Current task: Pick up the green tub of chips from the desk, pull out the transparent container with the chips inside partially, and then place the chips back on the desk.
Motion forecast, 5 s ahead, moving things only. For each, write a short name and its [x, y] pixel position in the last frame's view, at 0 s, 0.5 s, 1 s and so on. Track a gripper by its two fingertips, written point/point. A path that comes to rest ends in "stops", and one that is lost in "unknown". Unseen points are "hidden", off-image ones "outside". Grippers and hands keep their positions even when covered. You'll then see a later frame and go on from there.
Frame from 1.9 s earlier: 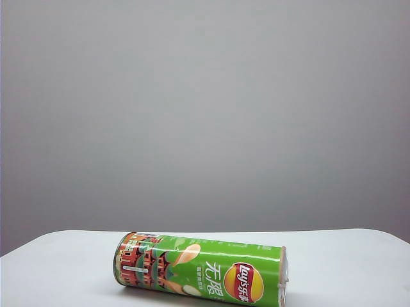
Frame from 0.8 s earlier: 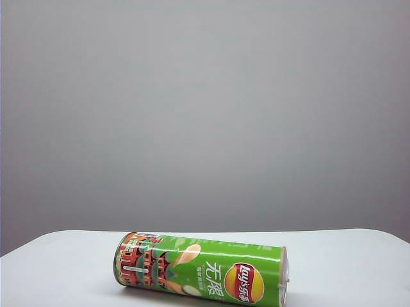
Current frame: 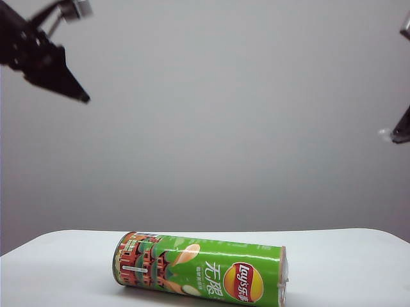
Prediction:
green tub of chips: [201, 269] [201, 269] [201, 269] [201, 269] [208, 240] [215, 210] [224, 185] [245, 174] [252, 173] [219, 167] [219, 162]
transparent container with chips: [205, 270] [205, 270] [205, 270] [205, 270] [212, 240] [219, 209] [228, 184] [250, 173] [257, 171] [223, 165] [224, 161]
robot's left gripper: [87, 97]/[88, 98] [148, 146]/[138, 172] [155, 213]/[139, 244] [158, 243]/[140, 279] [164, 258]/[147, 296] [169, 239]/[160, 264] [187, 195]/[185, 213] [202, 198]/[199, 216] [203, 196]/[202, 213] [176, 186]/[177, 202] [174, 188]/[171, 203]
robot's right gripper: [393, 134]/[394, 135] [373, 169]/[374, 169] [357, 194]/[358, 195] [351, 189]/[352, 189] [352, 197]/[353, 198] [349, 195]/[349, 195] [319, 145]/[323, 153] [314, 134]/[318, 143] [317, 138]/[318, 140] [338, 140]/[339, 141] [322, 99]/[325, 114]

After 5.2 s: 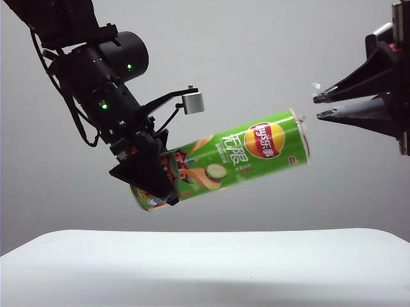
green tub of chips: [220, 161] [233, 187] [263, 274] [262, 277] [263, 275] [237, 249] [218, 186] [200, 144] [206, 146] [217, 135] [236, 124]
transparent container with chips: [224, 159] [237, 186] [267, 275] [266, 277] [267, 275] [241, 249] [222, 186] [205, 144] [211, 146] [221, 135] [240, 124]
robot's left gripper: [179, 185]/[176, 199] [187, 182]/[183, 196] [190, 178]/[184, 198] [227, 248]/[213, 288] [229, 264]/outside [224, 268]/[218, 300] [198, 180]/[196, 203] [169, 158]/[165, 175] [184, 147]/[177, 169] [195, 135]/[188, 157] [209, 132]/[203, 154]
robot's right gripper: [318, 98]/[321, 113] [302, 115]/[304, 127] [301, 111]/[303, 123] [307, 110]/[311, 121] [309, 120]/[314, 130] [310, 121]/[315, 132] [333, 112]/[338, 127] [331, 91]/[334, 114] [325, 95]/[329, 120] [324, 105]/[327, 129] [323, 102]/[326, 126]

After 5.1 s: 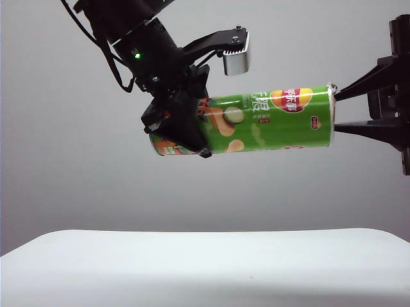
green tub of chips: [242, 122] [239, 124] [244, 122] [244, 119] [221, 126] [230, 122] [233, 125] [233, 124] [234, 123] [232, 124] [227, 127]
transparent container with chips: [247, 122] [243, 123] [249, 121] [249, 118] [225, 125] [235, 122] [238, 125] [237, 123] [238, 122] [237, 123] [240, 126]
robot's left gripper: [214, 128]/[208, 151] [215, 129]/[208, 152] [212, 128]/[209, 151] [209, 125]/[208, 147] [191, 131]/[189, 152] [204, 131]/[202, 151] [207, 137]/[205, 156] [209, 133]/[207, 153] [209, 132]/[208, 152] [199, 136]/[197, 156] [193, 138]/[193, 157]
robot's right gripper: [323, 101]/[326, 125] [304, 107]/[306, 122] [313, 109]/[313, 111] [338, 103]/[338, 106] [341, 98]/[344, 121] [326, 95]/[329, 121] [312, 95]/[313, 106] [310, 96]/[311, 106] [311, 100]/[311, 102] [312, 102]/[312, 104] [320, 103]/[320, 106]

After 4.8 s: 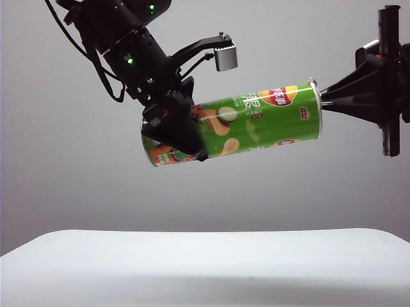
green tub of chips: [231, 125] [221, 130] [211, 130] [201, 132] [180, 136] [149, 143] [151, 135] [147, 164] [153, 221] [155, 251] [158, 268]
transparent container with chips: [236, 124] [244, 128] [246, 127] [247, 129] [222, 132] [191, 139] [192, 128] [186, 159] [193, 219] [197, 250] [202, 264]
robot's left gripper: [196, 138]/[195, 156] [189, 140]/[188, 159] [185, 139]/[184, 157] [171, 141]/[170, 157] [161, 141]/[161, 156] [119, 160]/[116, 169] [133, 151]/[130, 160] [129, 178]/[128, 186] [128, 234]/[127, 245] [128, 267]/[125, 285] [136, 256]/[134, 289]
robot's right gripper: [316, 103]/[316, 105] [323, 105]/[323, 107] [325, 109]/[325, 111] [327, 110]/[328, 113] [332, 60]/[332, 110] [352, 42]/[352, 79] [383, 54]/[408, 73] [370, 34]/[400, 49] [385, 69]/outside [384, 83]/outside [381, 79]/outside

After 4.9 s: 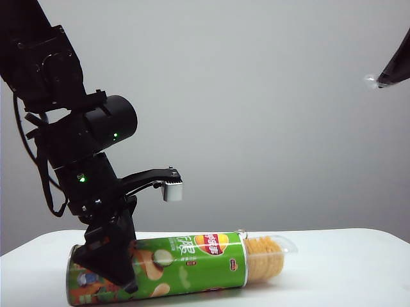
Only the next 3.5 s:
robot's left gripper: [136, 257]/[133, 288] [135, 208]/[137, 235] [49, 71]/[67, 88] outside outside outside outside outside
robot's right gripper: [381, 80]/outside [379, 78]/outside [408, 85]/outside outside outside outside outside outside

